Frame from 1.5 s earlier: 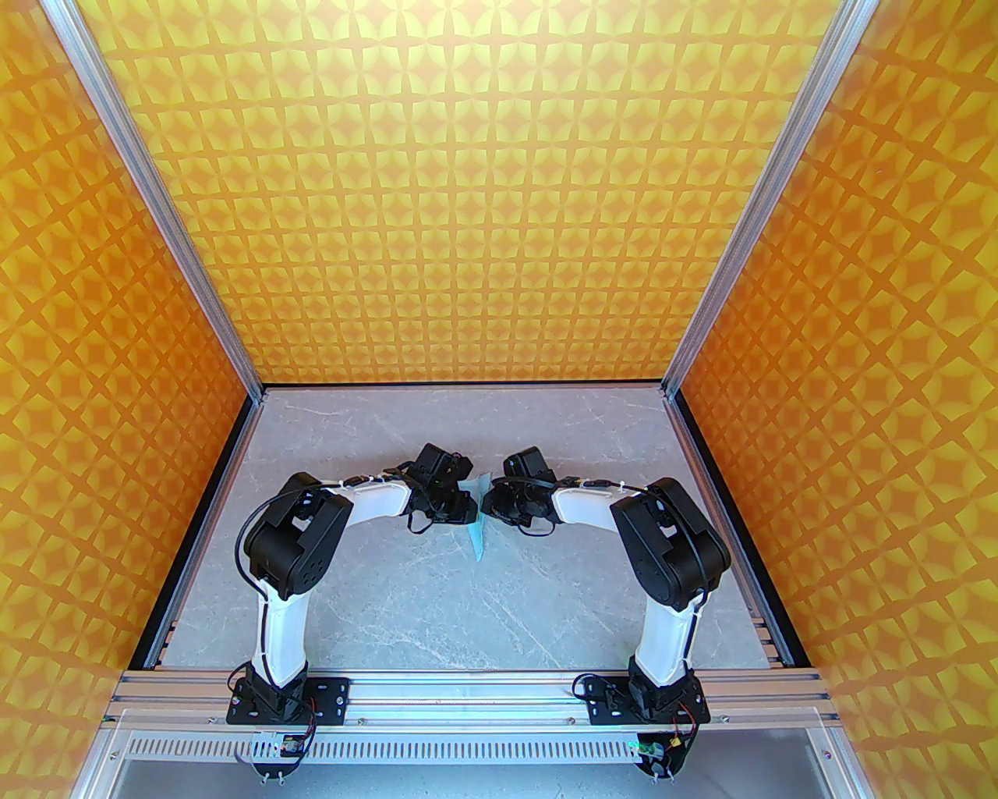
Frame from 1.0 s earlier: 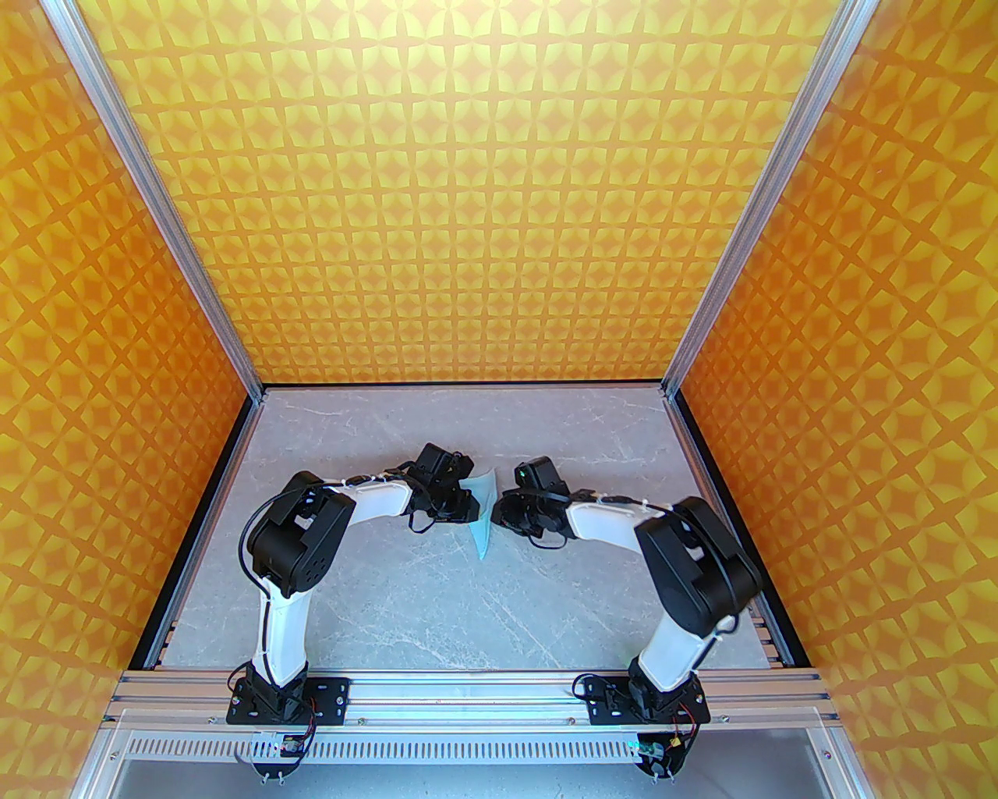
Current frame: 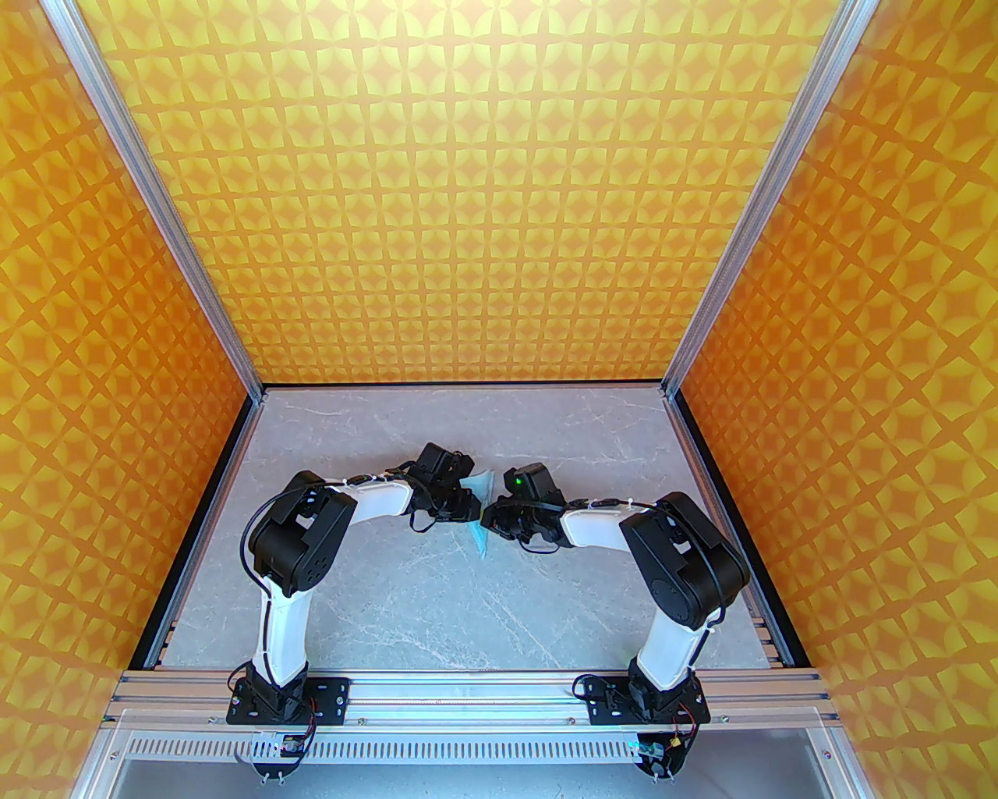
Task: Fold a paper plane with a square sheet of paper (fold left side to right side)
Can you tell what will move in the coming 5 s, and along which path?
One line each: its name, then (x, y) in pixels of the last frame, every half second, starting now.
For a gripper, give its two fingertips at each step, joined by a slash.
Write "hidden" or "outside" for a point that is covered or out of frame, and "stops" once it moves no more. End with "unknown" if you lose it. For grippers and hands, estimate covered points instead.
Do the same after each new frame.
right gripper: (483, 517)/(483, 523) (483, 517)/(483, 523) (483, 517)/(483, 523) (483, 516)/(483, 523) (482, 516)/(482, 522) (482, 515)/(482, 521) (482, 515)/(482, 522) (481, 518)/(481, 525) (486, 526)/(487, 533) (489, 531)/(490, 539) (491, 533)/(492, 541)

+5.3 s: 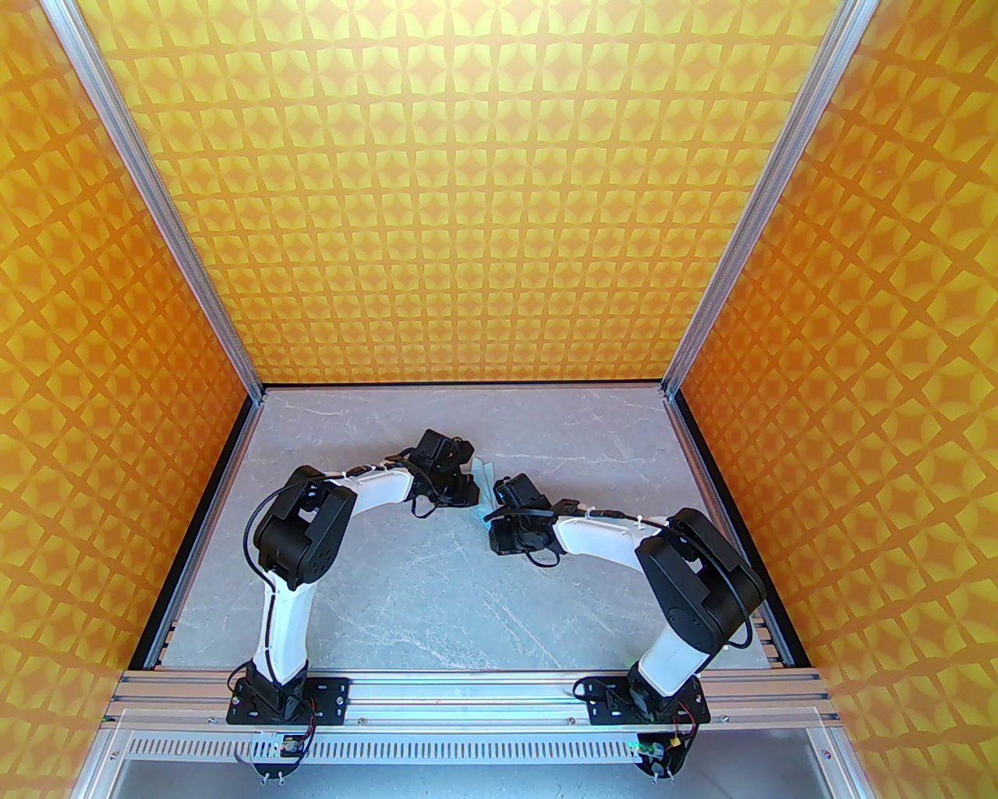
right gripper: (493, 535)/(494, 543) (495, 535)/(497, 543) (498, 527)/(499, 535) (497, 522)/(497, 528) (494, 524)/(494, 531) (493, 526)/(493, 532) (491, 526)/(491, 532) (491, 527)/(491, 534) (492, 525)/(492, 532) (493, 523)/(493, 529) (493, 512)/(493, 518)

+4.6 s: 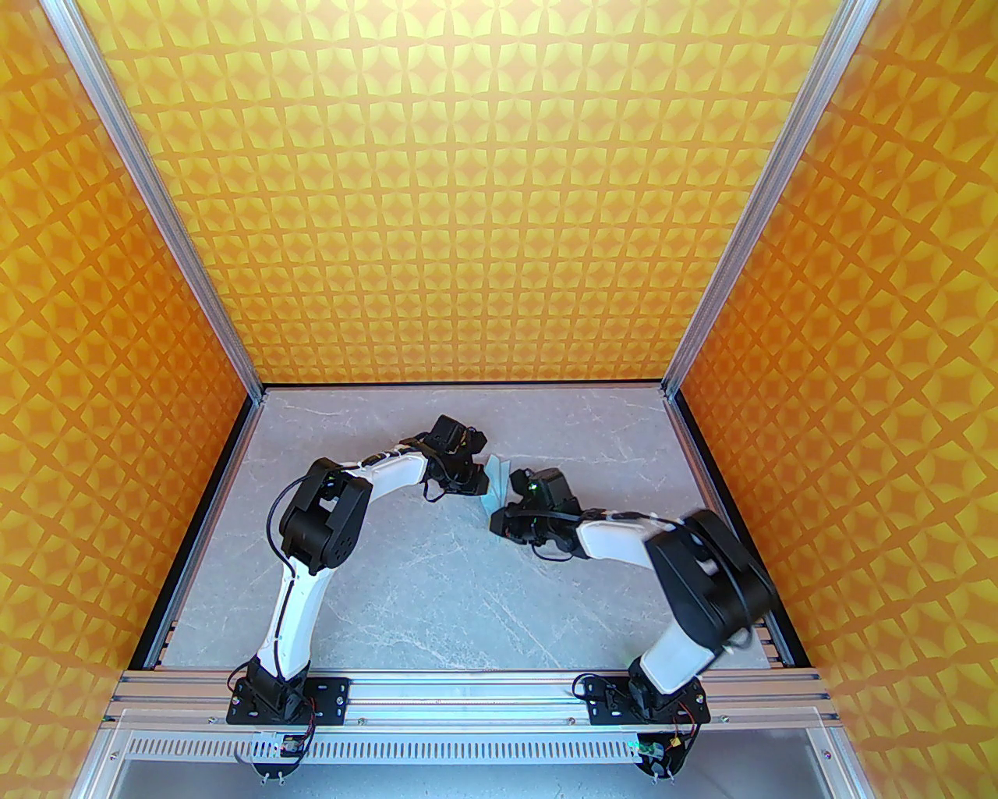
right gripper: (493, 523)/(493, 529) (493, 510)/(493, 516) (494, 496)/(494, 503) (495, 488)/(495, 495) (495, 488)/(495, 495) (496, 488)/(496, 495) (495, 492)/(495, 498) (496, 506)/(496, 512) (490, 510)/(490, 516) (492, 517)/(492, 523) (493, 520)/(493, 527)

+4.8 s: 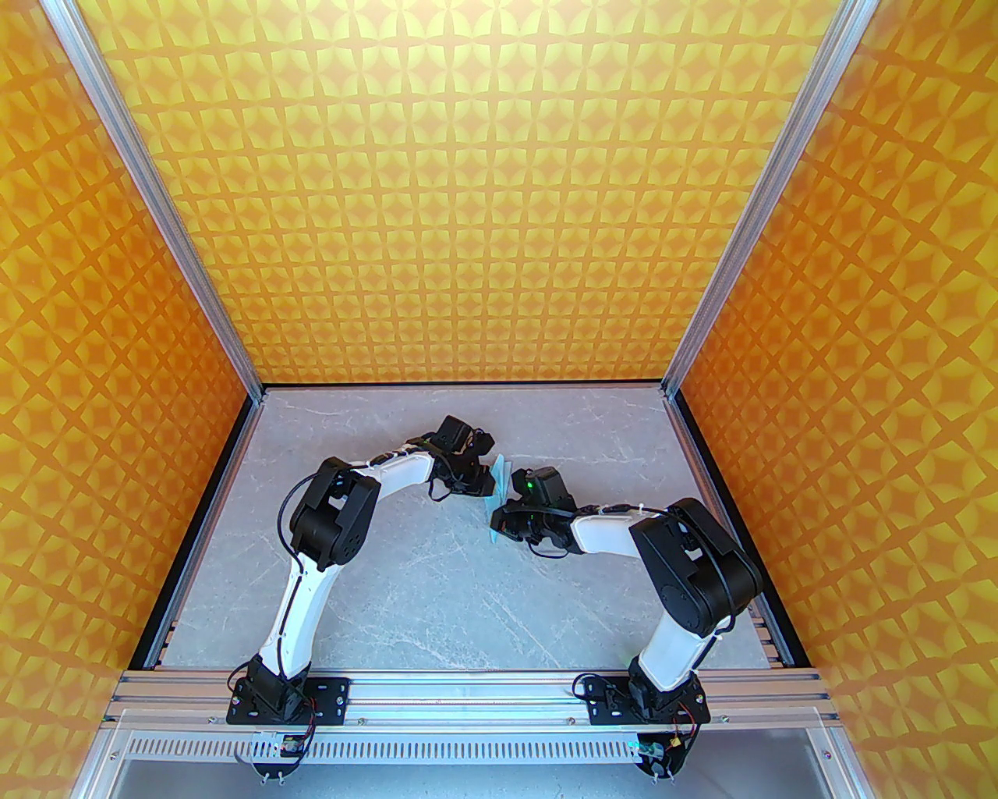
left gripper: (491, 482)/(490, 488) (492, 483)/(491, 489) (494, 484)/(493, 490) (497, 484)/(496, 490) (497, 486)/(496, 492) (497, 488)/(496, 495) (497, 489)/(496, 495) (497, 490)/(496, 496) (498, 493)/(497, 499) (502, 506)/(500, 512) (502, 517)/(500, 523)
right gripper: (493, 520)/(493, 526) (494, 522)/(494, 528) (494, 523)/(494, 529) (494, 524)/(494, 531) (494, 524)/(494, 531) (494, 524)/(494, 531) (498, 508)/(498, 514) (502, 492)/(502, 498) (505, 480)/(505, 486) stops

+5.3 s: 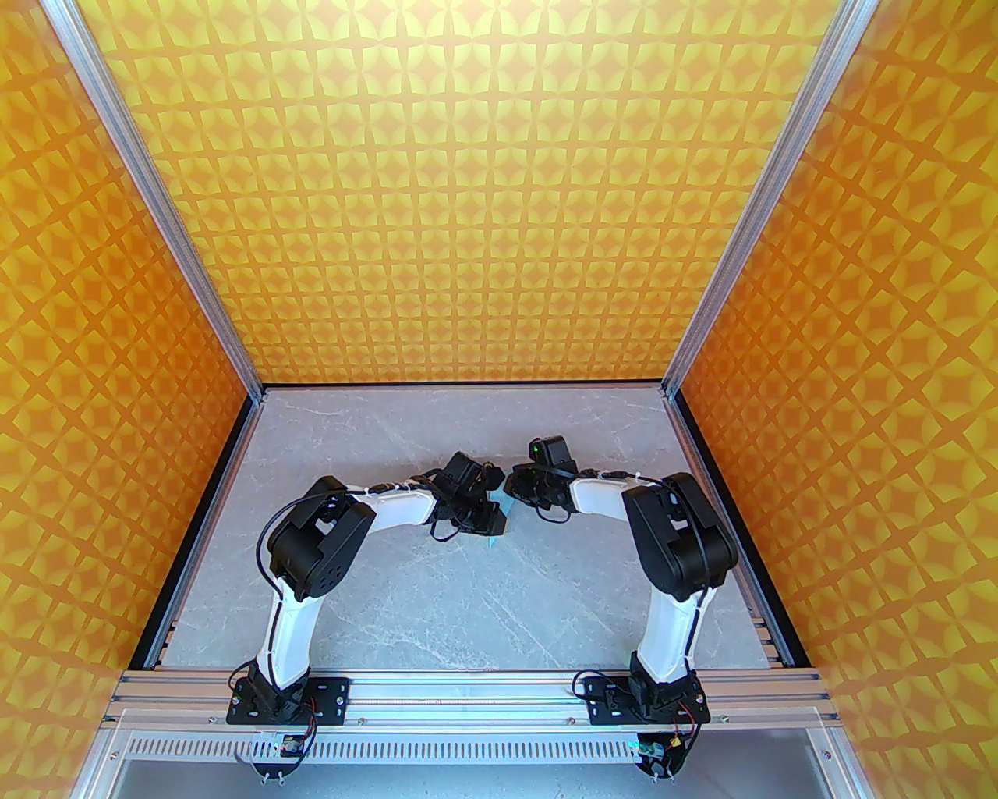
light blue folded paper: (502, 496) (504, 497) (505, 498) (503, 502) (500, 508) (497, 514) (494, 521) (501, 534) (499, 536) (492, 529) (489, 521)
left gripper: (499, 521)/(497, 527) (498, 523)/(497, 529) (498, 524)/(496, 530) (499, 521)/(497, 528) (502, 516)/(499, 525) (494, 522)/(490, 532) (483, 530)/(479, 541) (491, 540)/(485, 551) (496, 541)/(487, 553) (491, 534)/(480, 545) (487, 528)/(475, 535)
right gripper: (507, 484)/(507, 490) (508, 484)/(509, 490) (510, 484)/(511, 490) (516, 479)/(517, 485) (524, 473)/(524, 479) (528, 480)/(528, 486) (531, 490)/(531, 497) (533, 497)/(533, 503) (541, 494)/(541, 500) stops

